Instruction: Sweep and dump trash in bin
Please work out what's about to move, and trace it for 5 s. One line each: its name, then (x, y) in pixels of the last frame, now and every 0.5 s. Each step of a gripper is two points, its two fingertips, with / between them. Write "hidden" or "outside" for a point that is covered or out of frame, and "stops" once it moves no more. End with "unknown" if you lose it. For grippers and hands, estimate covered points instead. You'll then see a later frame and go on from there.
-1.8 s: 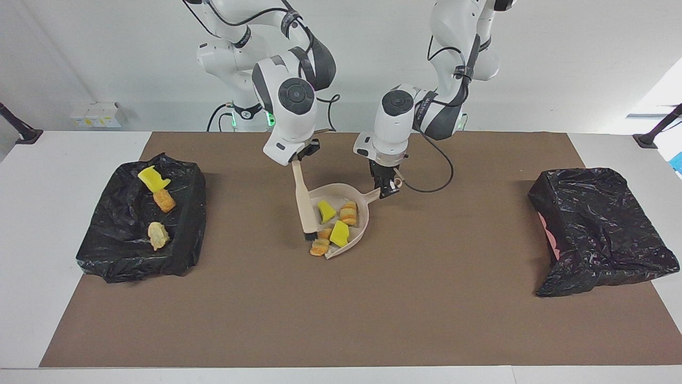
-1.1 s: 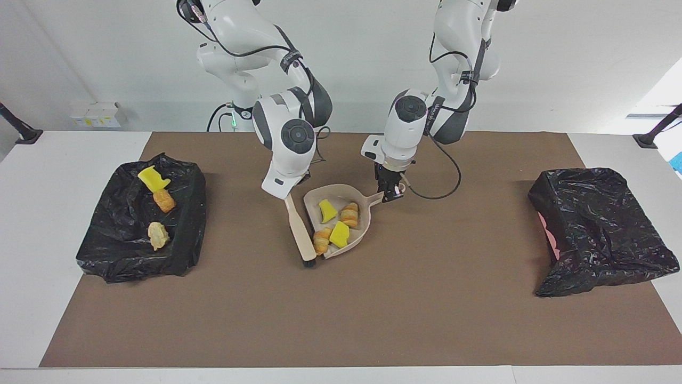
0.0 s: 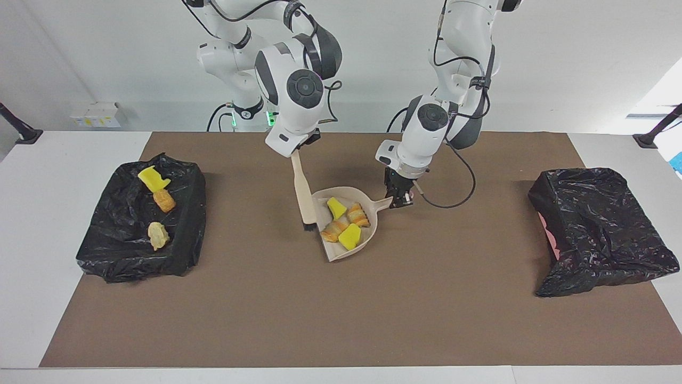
beige hand brush: (303, 191) (306, 180) (325, 167) (349, 153) (347, 155) (345, 156) stops
beige dustpan: (346, 221) (365, 226) (393, 226) (467, 212) (507, 207) (541, 195) (609, 193) (634, 196) (649, 196) (662, 192) (651, 193)
small yellow sponge piece: (337, 208) (356, 213) (382, 211) (455, 195) (495, 191) (528, 180) (596, 178) (610, 182) (590, 185) (585, 194) (585, 194)
large yellow sponge piece: (350, 237) (368, 244) (394, 245) (470, 233) (511, 227) (542, 215) (614, 210) (633, 216) (624, 226) (621, 232) (619, 231)
toy croissant: (335, 229) (353, 235) (378, 235) (451, 222) (491, 216) (523, 204) (592, 202) (605, 208) (575, 214) stops
toy croissant: (358, 215) (376, 222) (402, 223) (476, 210) (516, 205) (548, 195) (620, 189) (635, 193) (604, 203) (586, 212) (586, 212)
robot's left gripper: (388, 200)/(392, 208) (409, 210)/(413, 218) (466, 208)/(470, 217) (525, 195)/(530, 205) (579, 189)/(585, 199) (623, 176)/(629, 185) (674, 171)/(681, 180) outside outside outside outside
robot's right gripper: (289, 149)/(297, 148) (302, 138)/(310, 139) (330, 121)/(338, 121) (345, 119)/(352, 119) (342, 124)/(349, 124) (341, 124)/(347, 124) (338, 124)/(347, 124) (336, 127)/(352, 127) (298, 154)/(325, 159) (237, 154)/(269, 157) (194, 124)/(232, 131)

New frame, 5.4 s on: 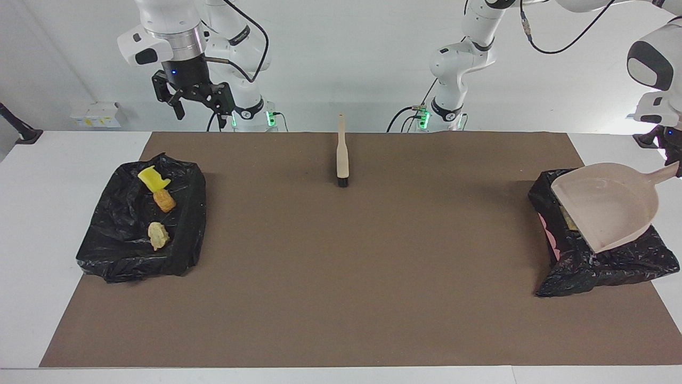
beige dustpan: (611, 203) (547, 210) (477, 216) (415, 222) (366, 234) (346, 241) stops
robot's left gripper: (675, 166)/outside (590, 173)/(599, 181) (508, 176)/(518, 182) (436, 175)/(446, 179) (371, 187)/(381, 189) (344, 200)/(354, 201) (346, 203)/(375, 205) (406, 222)/(436, 223) (467, 207)/(500, 209) (520, 182)/(554, 184) (530, 150)/(566, 151)
robot's right gripper: (183, 117)/(222, 125) (179, 119)/(217, 128) (171, 118)/(209, 127) (161, 117)/(197, 126) stops

